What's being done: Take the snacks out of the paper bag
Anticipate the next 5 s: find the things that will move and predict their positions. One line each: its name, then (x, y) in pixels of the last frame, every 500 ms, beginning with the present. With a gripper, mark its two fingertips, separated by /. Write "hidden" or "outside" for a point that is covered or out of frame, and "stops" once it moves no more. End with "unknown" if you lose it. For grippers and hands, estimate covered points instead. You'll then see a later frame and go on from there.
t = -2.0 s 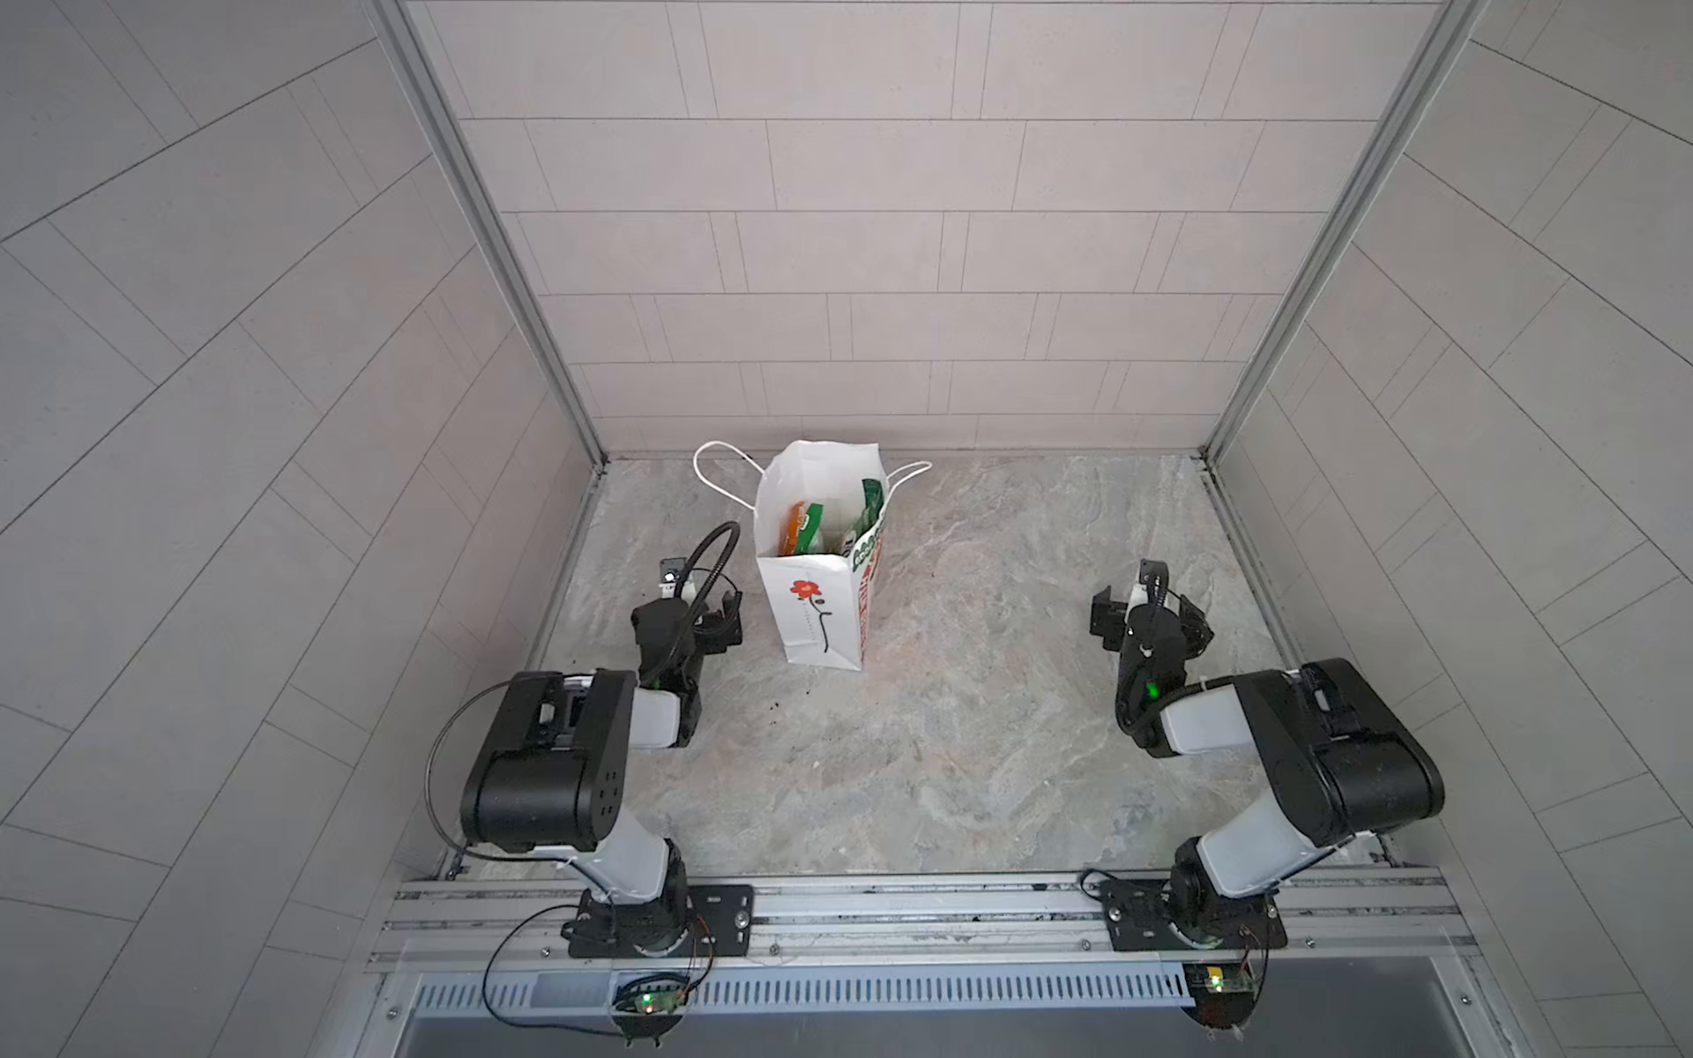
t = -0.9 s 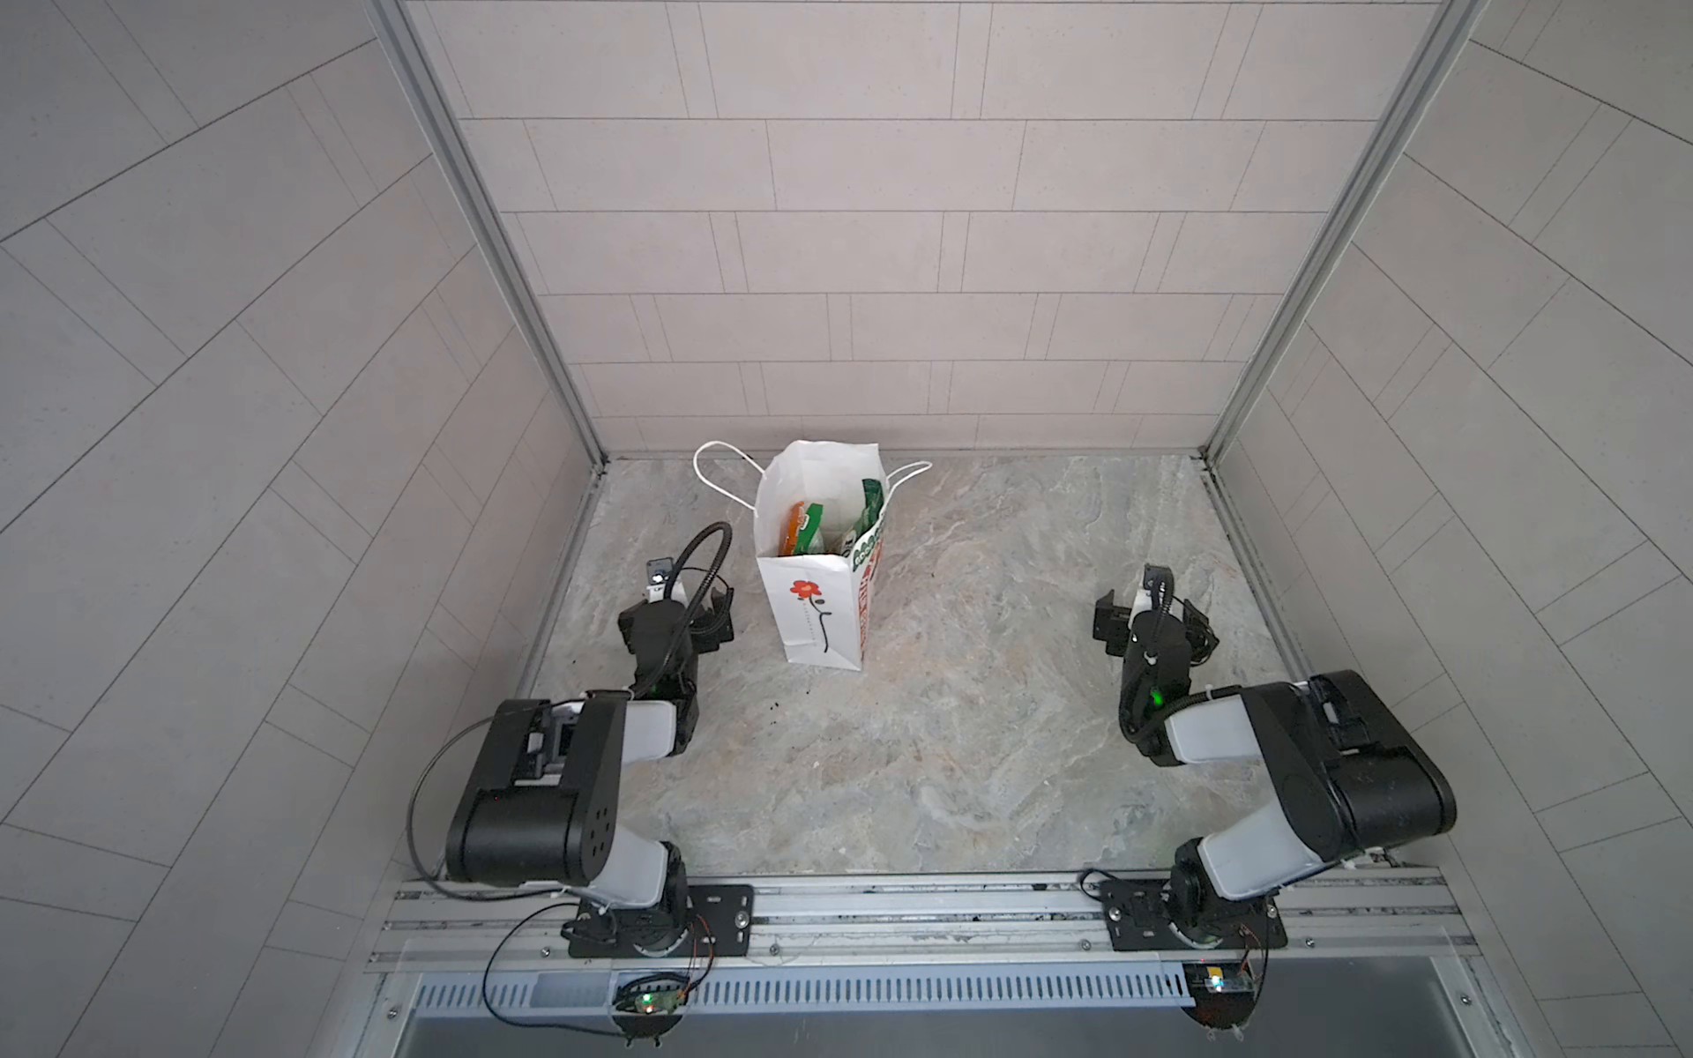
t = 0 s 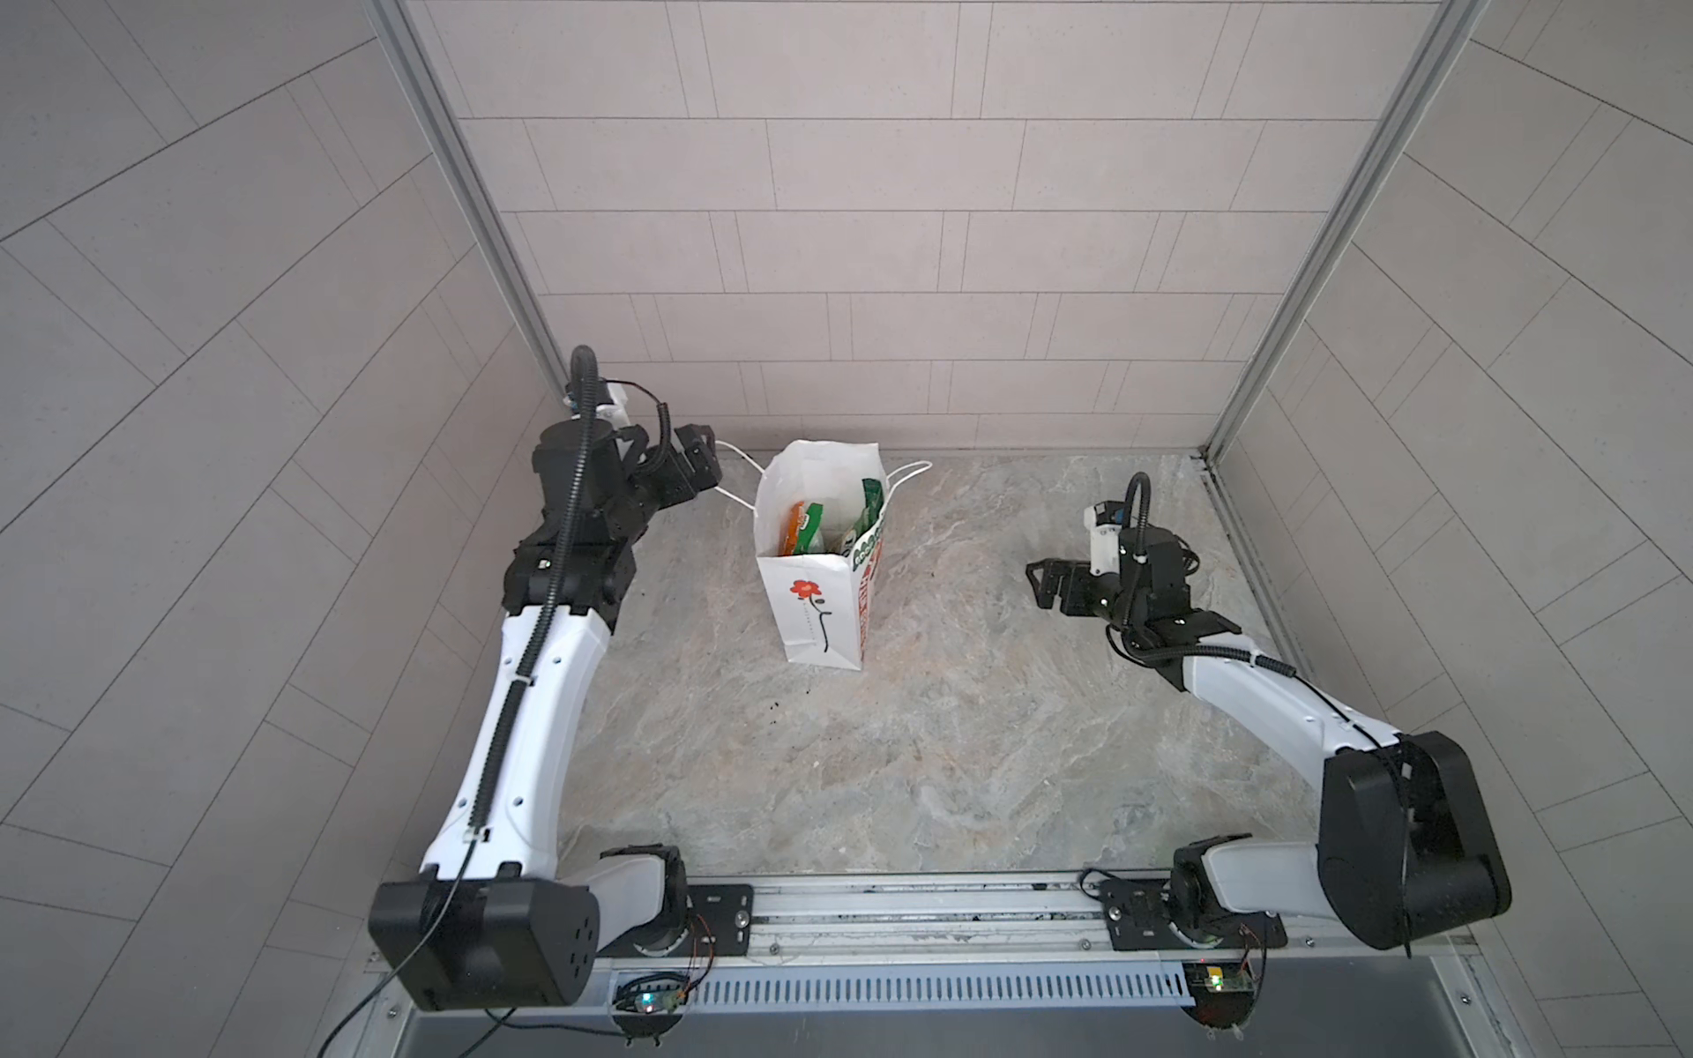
white paper bag: (820, 553) (820, 553) (819, 553) (828, 552) (854, 551) (882, 561) (894, 566) (891, 566) (921, 599) (928, 613) (931, 619)
yellow-green candy packet: (812, 537) (812, 537) (811, 537) (818, 538) (841, 540) (875, 553) (899, 561) (897, 563) (940, 591) (947, 609) (950, 616)
orange candy packet: (794, 537) (794, 537) (793, 536) (797, 534) (814, 535) (846, 550) hidden hidden hidden hidden hidden
dark green candy packet: (862, 521) (862, 521) (862, 521) (870, 524) (890, 533) (911, 546) (923, 555) (923, 553) (953, 594) (962, 616) (966, 624)
left gripper: (720, 476)/(709, 436) (714, 471)/(714, 443) (718, 454)/(720, 439) (757, 443)/(756, 435) (836, 447)/(833, 439) (914, 490)/(912, 482) (939, 500)/(936, 492) (939, 502)/(936, 494) (973, 537)/(970, 529) stops
right gripper: (1029, 579)/(1029, 563) (995, 589)/(993, 573) (960, 596)/(961, 581) (917, 604)/(920, 590) (884, 615)/(889, 598) (893, 628)/(899, 609) (925, 638)/(930, 624) (1026, 645)/(1030, 621) (1100, 607)/(1106, 578) (1045, 659)/(1034, 632) (1011, 684)/(990, 655)

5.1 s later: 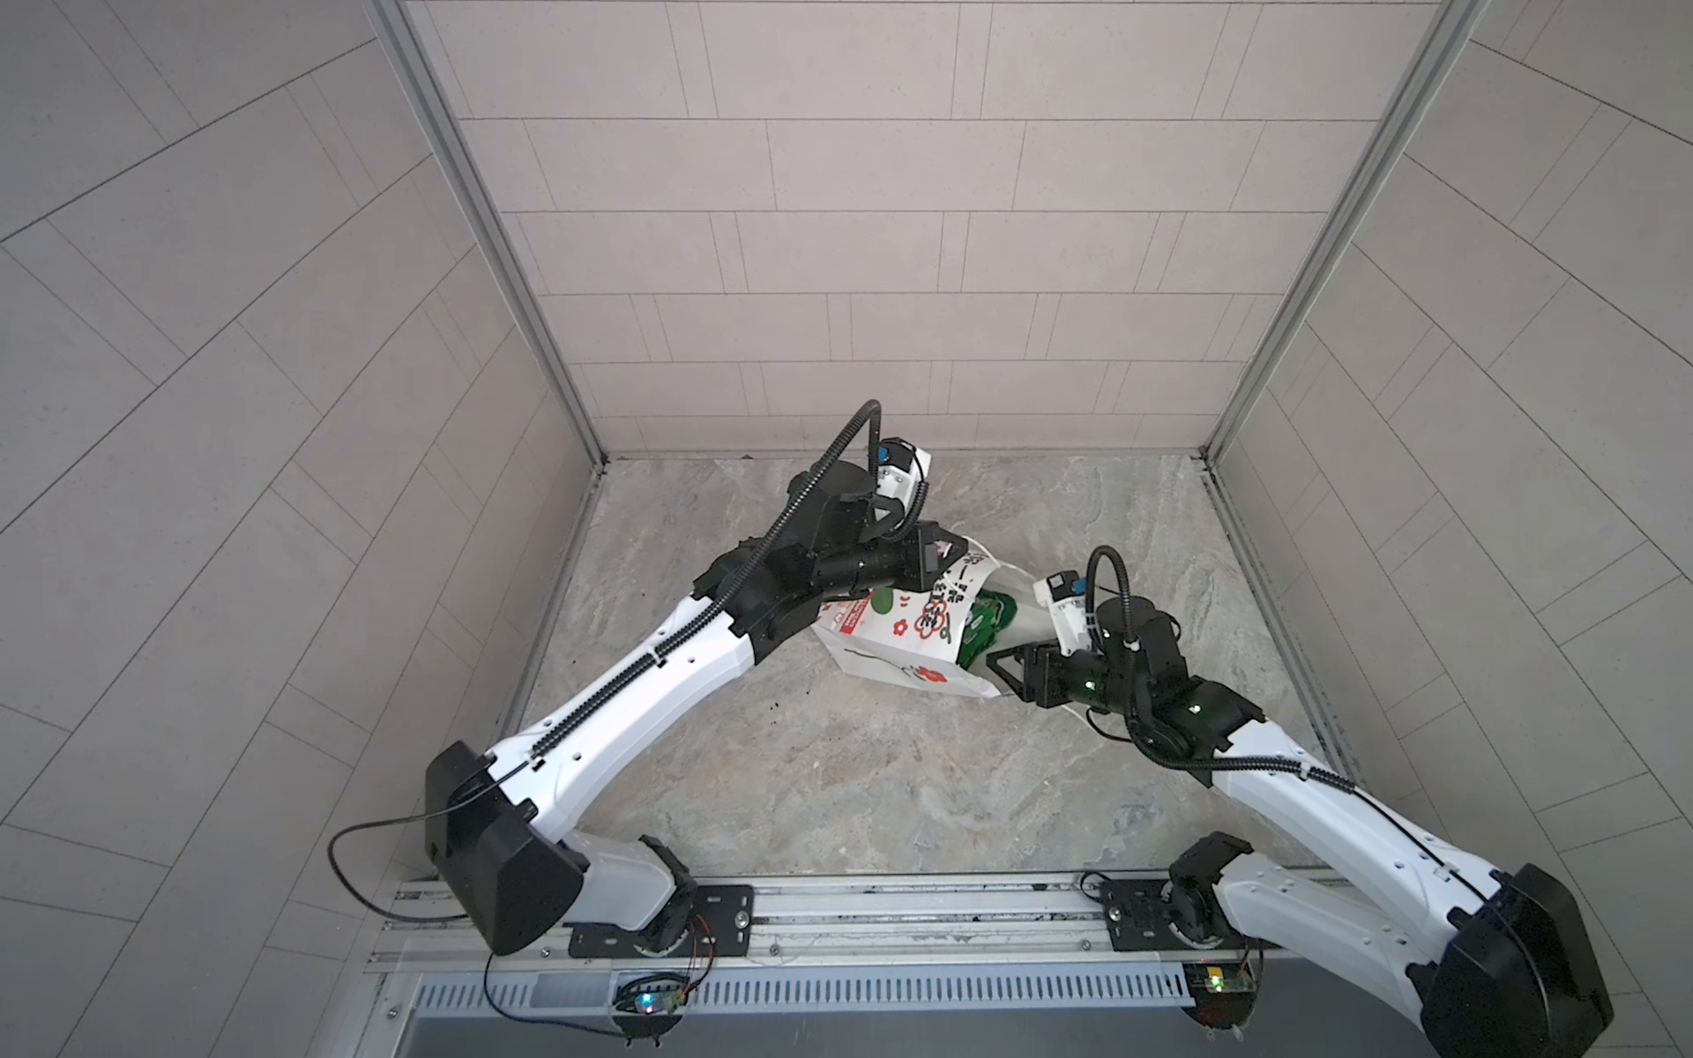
right gripper: (1008, 685)/(987, 656) (1000, 663)/(989, 631) (978, 664)/(972, 637) (969, 670)/(968, 648) (963, 660)/(966, 636) (961, 652)/(967, 626) (954, 646)/(962, 620) (968, 653)/(976, 626) (967, 666)/(975, 639) (962, 658)/(969, 635) (961, 645)/(966, 632)

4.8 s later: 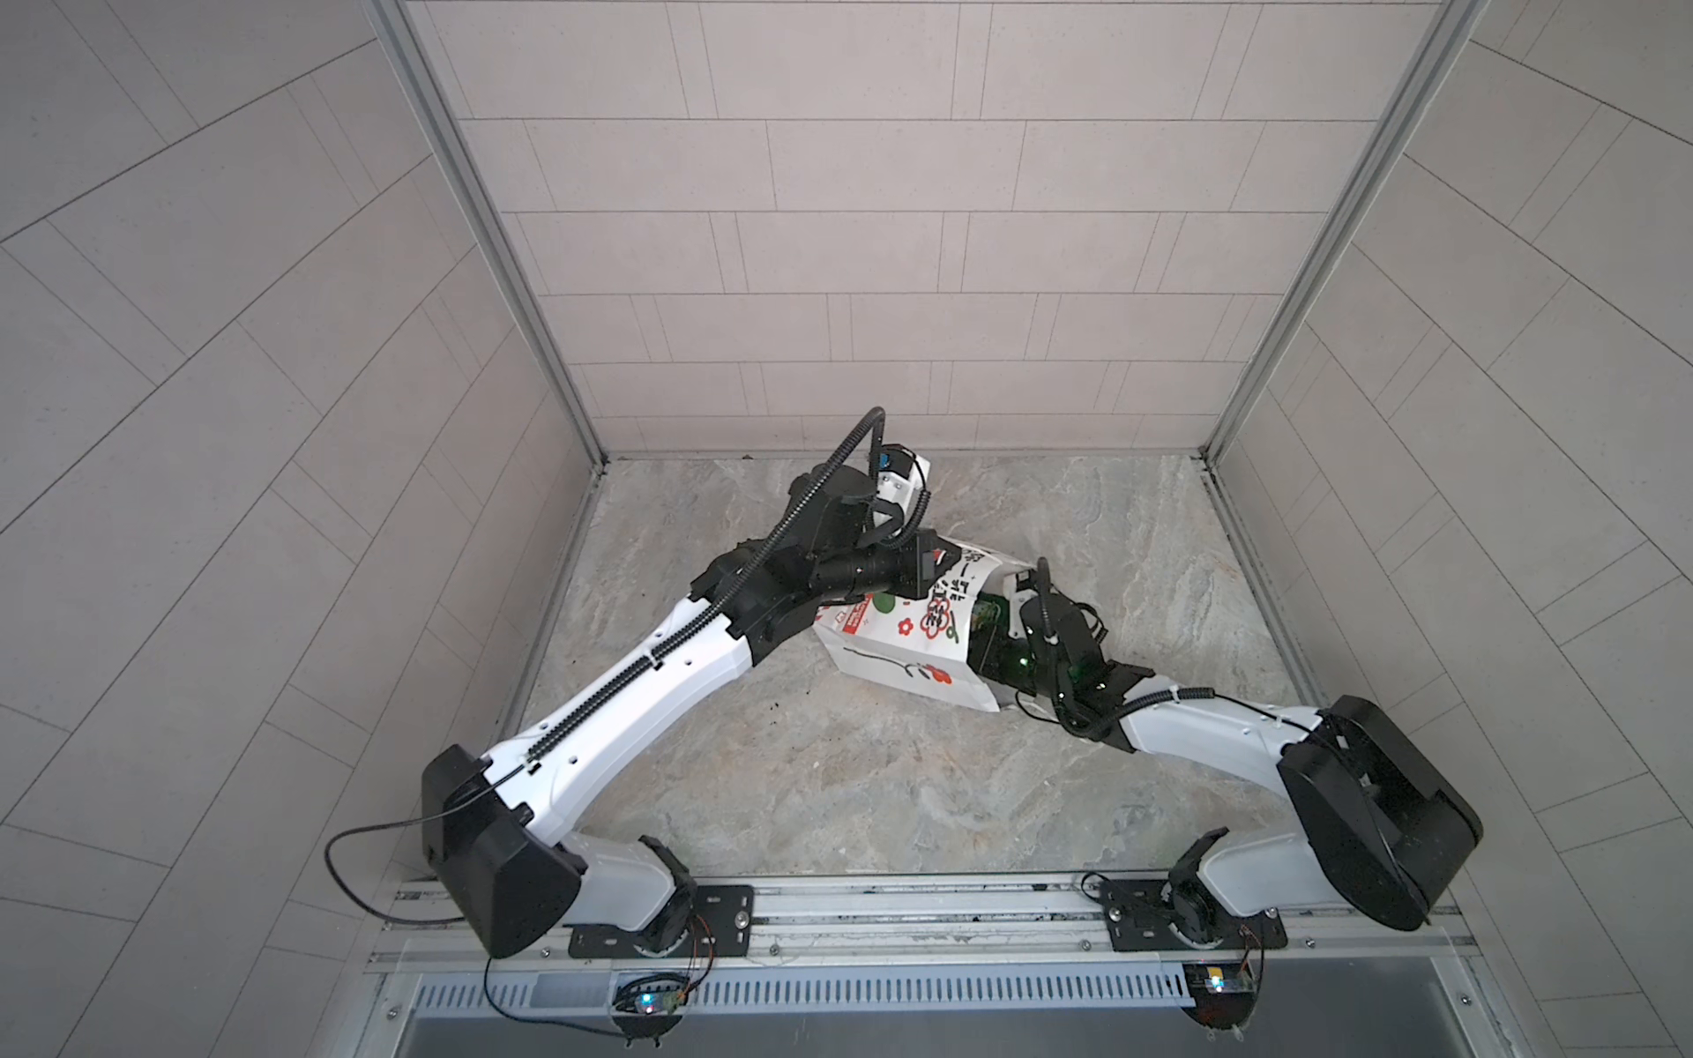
yellow-green candy packet: (952, 619) (960, 622) (976, 632) (992, 623) (1031, 601) (1106, 540) (1090, 522) (1046, 510) (1048, 527) (1059, 540) (1061, 542)
dark green candy packet: (963, 624) (960, 624) (958, 624) (953, 624) (952, 622) (961, 626) (963, 625) (965, 641) (963, 654) stops
left gripper: (960, 555)/(958, 548) (936, 563)/(934, 555) (923, 563)/(920, 555) (916, 561)/(914, 553) (915, 561)/(913, 553) (922, 563)/(919, 555) (930, 570)/(927, 562) (931, 588)/(928, 580) (929, 599)/(926, 591) stops
right gripper: (960, 651)/(966, 635) (963, 635)/(966, 627) (987, 630)/(989, 622) (1005, 618)/(1008, 610) (1042, 589)/(1045, 581) (1114, 535)/(1117, 527) (1098, 511)/(1100, 503) (1056, 497)/(1059, 489) (1073, 516)/(1076, 508) (1090, 530)/(1093, 519) (1095, 565)/(1097, 555)

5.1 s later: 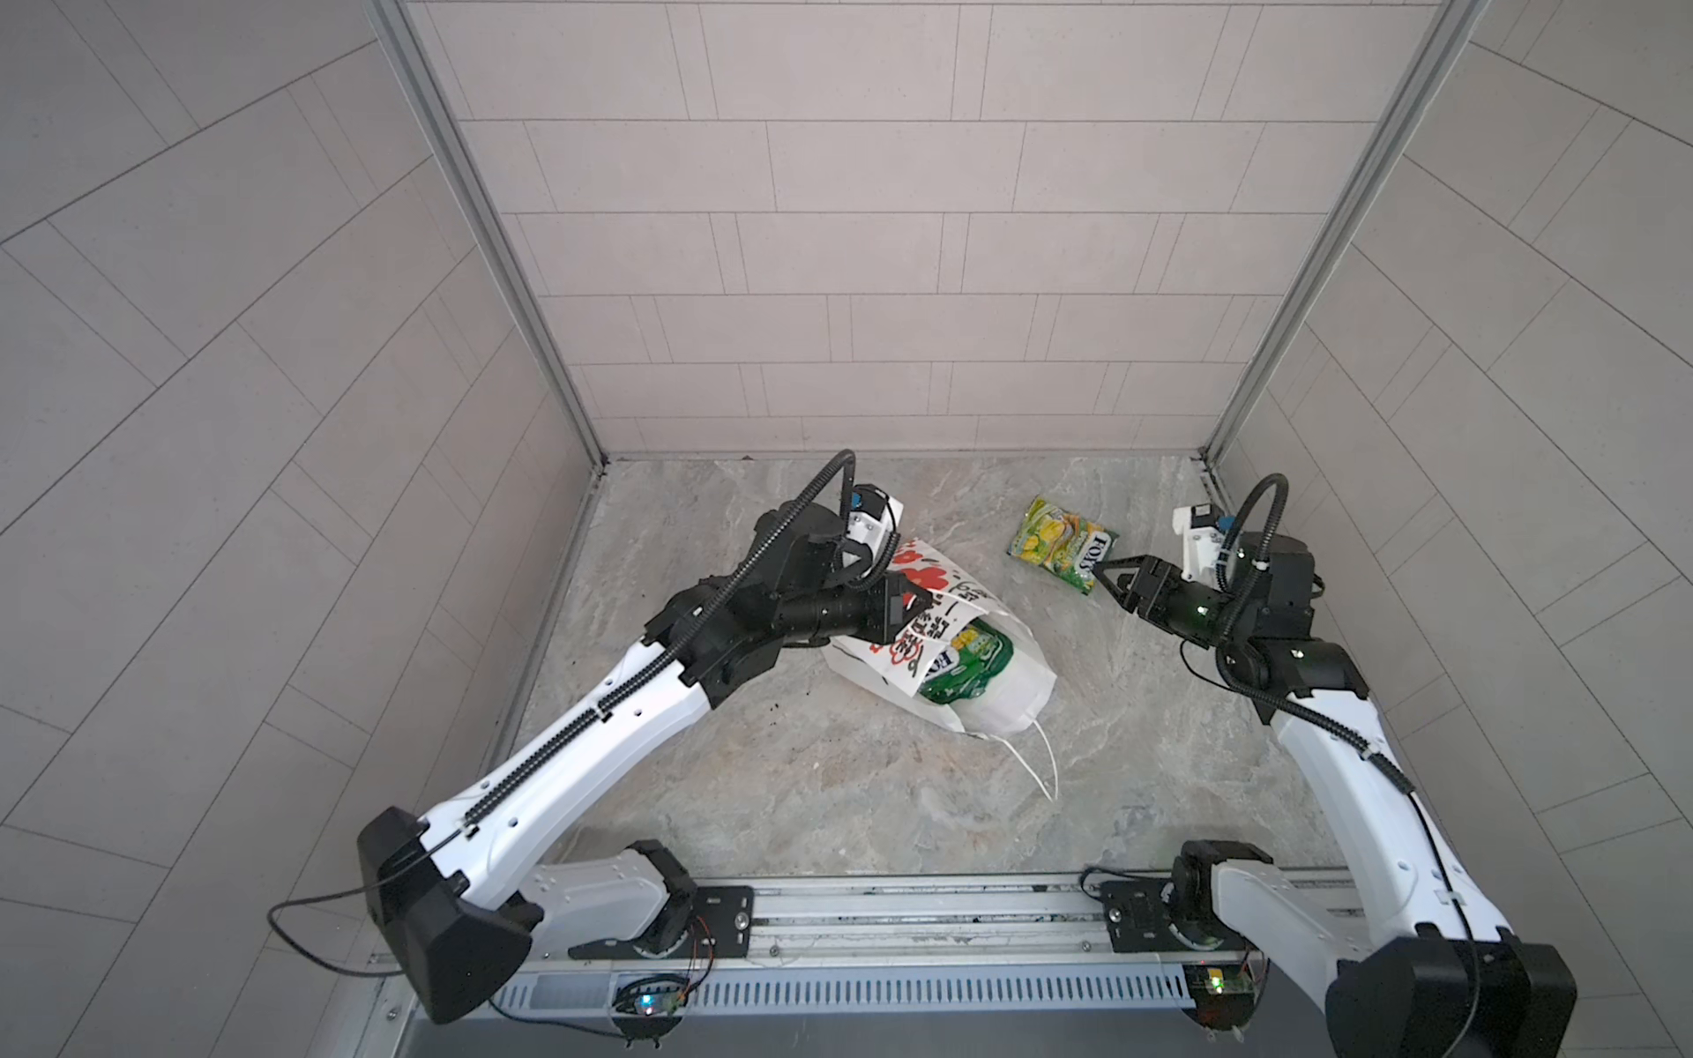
right gripper: (1095, 574)/(1098, 563) (1034, 677)/(1037, 667) (987, 714)/(989, 701) (965, 711)/(970, 695) (950, 697)/(961, 679) (944, 686)/(956, 664) (932, 678)/(948, 654) (920, 669)/(939, 643) (915, 664)/(934, 637) (907, 653)/(926, 630) (915, 638)/(922, 625)

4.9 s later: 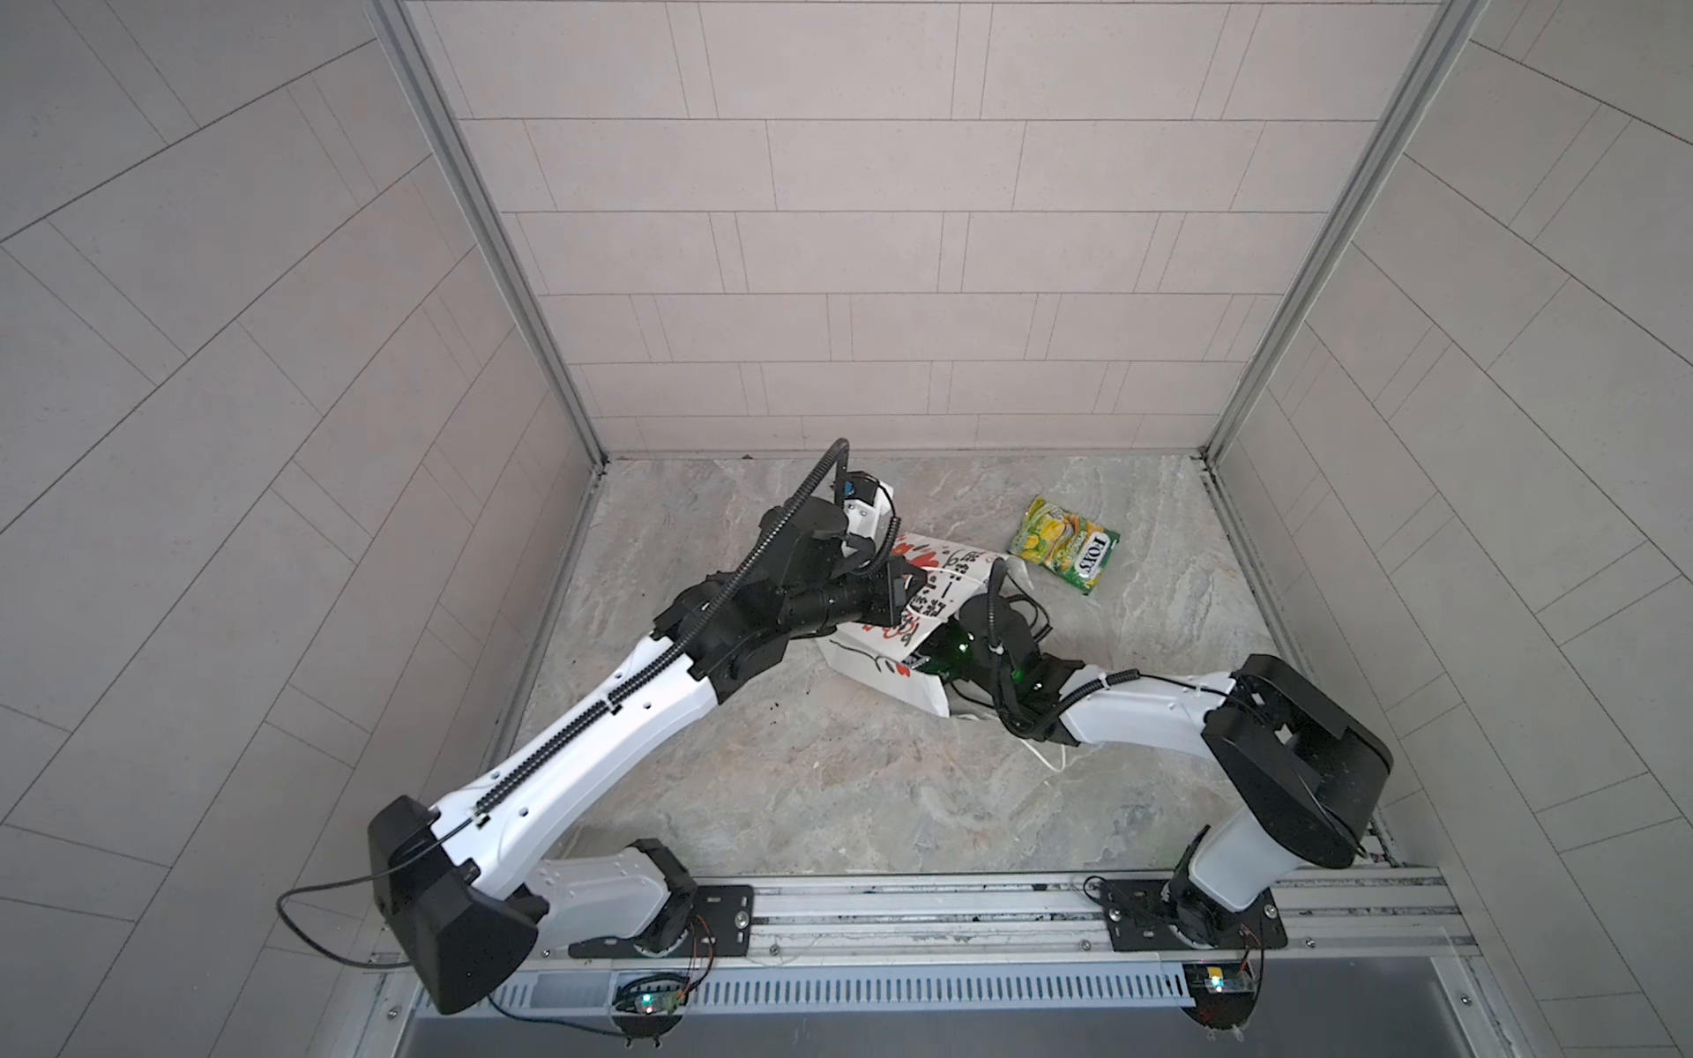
orange candy packet: hidden (939, 614) (955, 622) (989, 633) (1034, 630) (1092, 606) (1135, 577) (1129, 581) (1122, 575) (1131, 587) (1140, 592)
left gripper: (928, 582)/(926, 574) (909, 574)/(906, 567) stops
right gripper: (913, 640)/(920, 627) (930, 623)/(935, 614) (955, 632)/(960, 624) (987, 638)/(992, 630) (1024, 630)/(1029, 622) (1090, 606)/(1095, 598) (1135, 574)/(1140, 566) (1131, 576)/(1137, 568) (1123, 565)/(1128, 557) (1147, 583)/(1150, 573) (1160, 593)/(1161, 576)

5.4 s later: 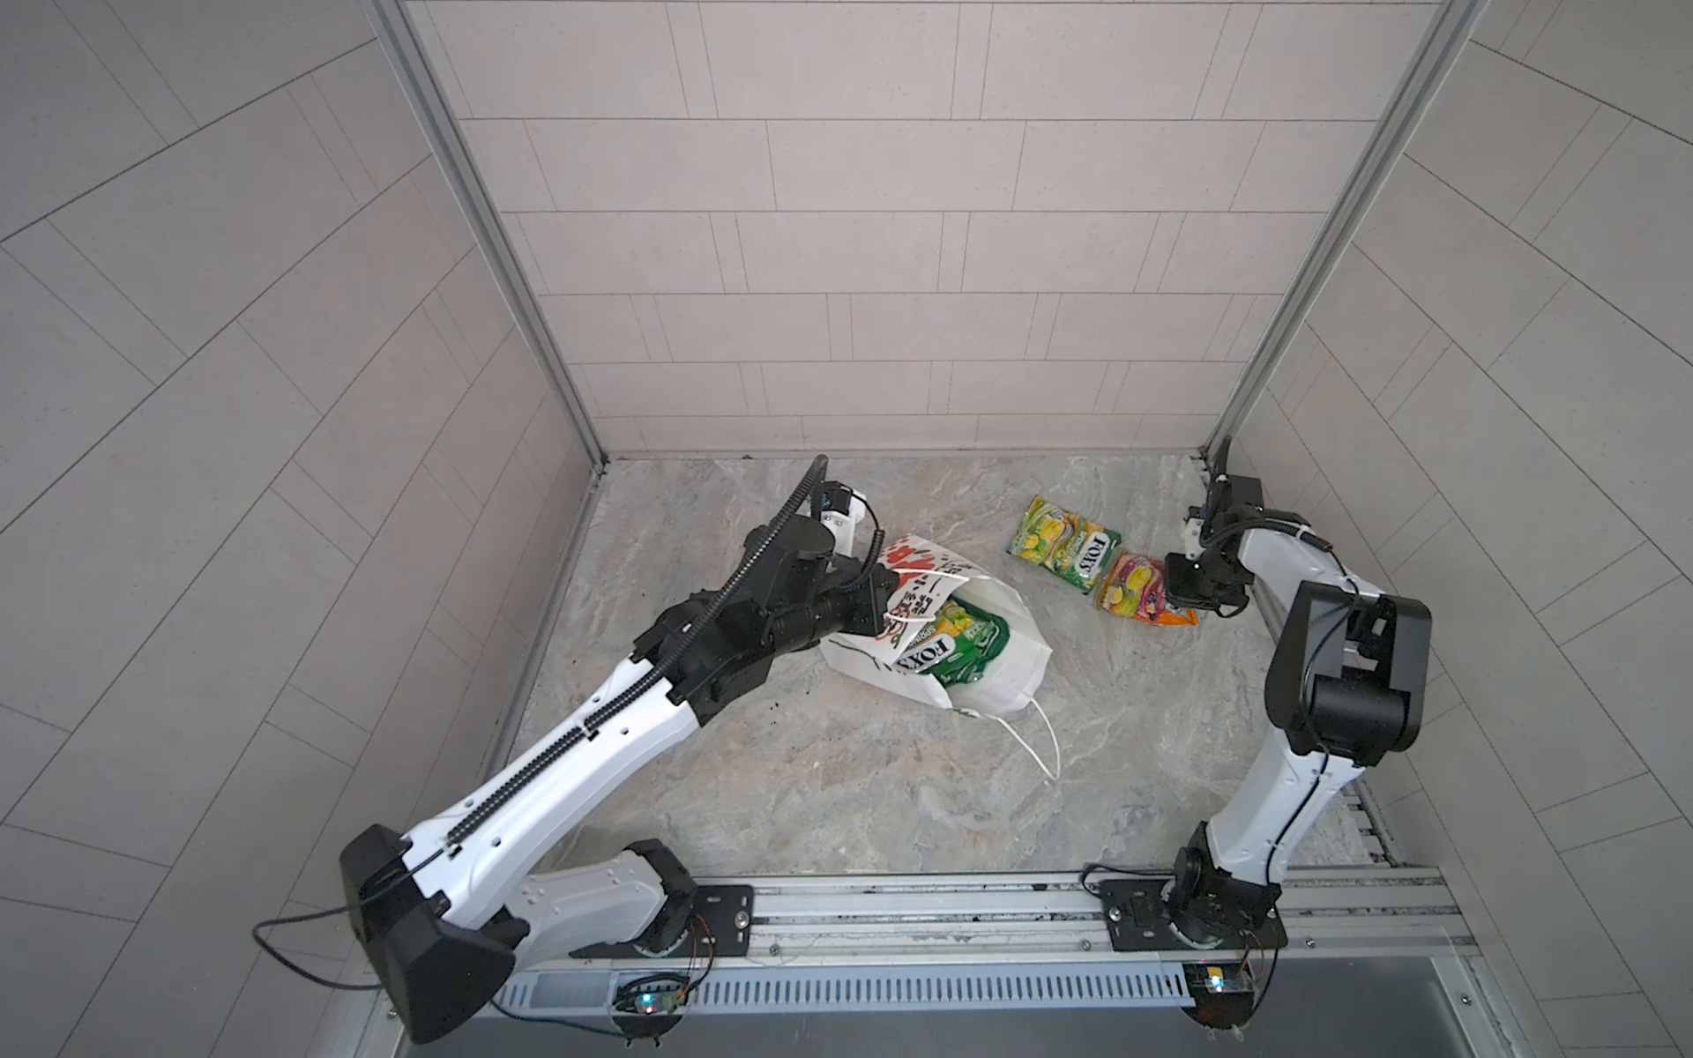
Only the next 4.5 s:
right gripper: (1164, 598)/(1164, 571) (1131, 594)/(1128, 570) (1089, 602)/(1084, 581) (998, 683)/(996, 662) (955, 707)/(971, 685) (952, 696)/(976, 671) (952, 685)/(976, 658) (944, 677)/(968, 650) (934, 671)/(958, 646) (929, 661)/(947, 643)

